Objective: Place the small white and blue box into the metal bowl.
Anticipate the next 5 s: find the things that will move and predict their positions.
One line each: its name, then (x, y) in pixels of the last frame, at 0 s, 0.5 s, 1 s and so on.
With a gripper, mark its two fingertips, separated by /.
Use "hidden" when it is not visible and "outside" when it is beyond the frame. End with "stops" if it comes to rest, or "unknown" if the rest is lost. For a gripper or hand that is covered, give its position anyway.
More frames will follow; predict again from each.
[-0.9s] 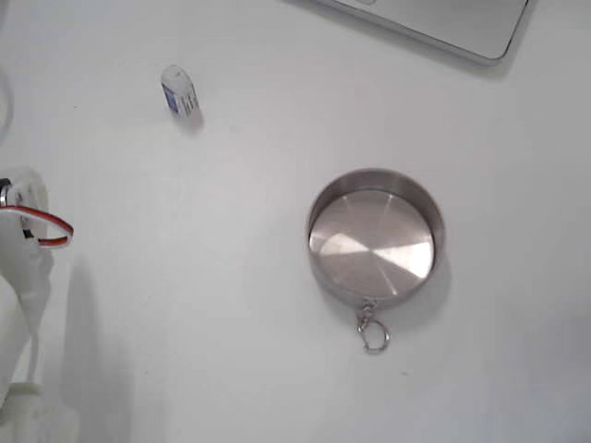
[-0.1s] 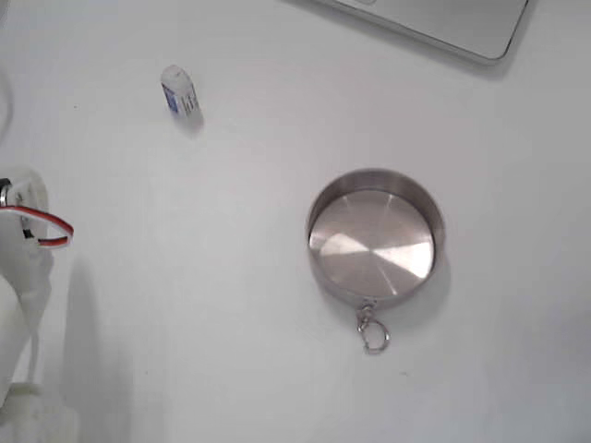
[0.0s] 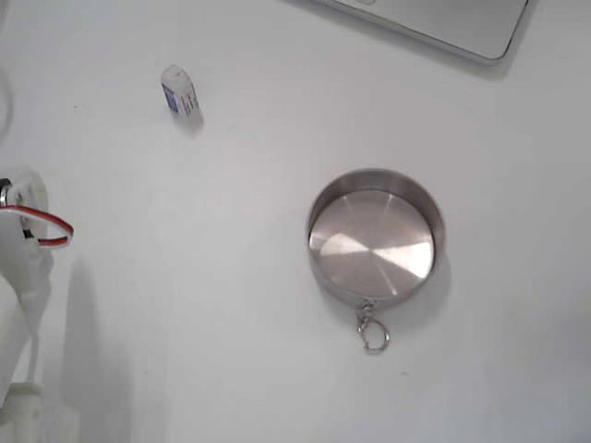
white robot gripper: (18, 172)/(26, 171) (18, 172)/(26, 171) (18, 172)/(26, 171) (18, 172)/(26, 171) (18, 172)/(26, 171) (23, 171)/(30, 170) (62, 136)/(70, 137) (101, 102)/(109, 103) (136, 88)/(151, 92) (151, 142)/(196, 151) (154, 126)/(208, 138)

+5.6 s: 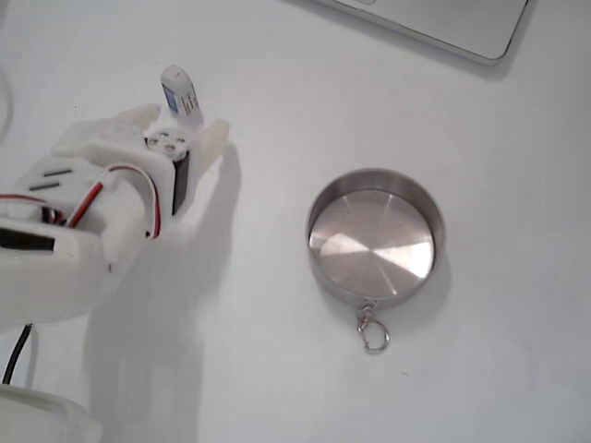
small white and blue box: (179, 91) (179, 91) (180, 91) (179, 93) (203, 86) hidden hidden hidden hidden (392, 228) (392, 228)
white robot gripper: (157, 108)/(223, 123) (158, 91)/(225, 104) (164, 76)/(227, 89) (166, 78)/(206, 86) (191, 67)/(226, 74) (260, 109)/(293, 123) (338, 165)/(369, 189) outside outside outside (20, 163)/(28, 162)

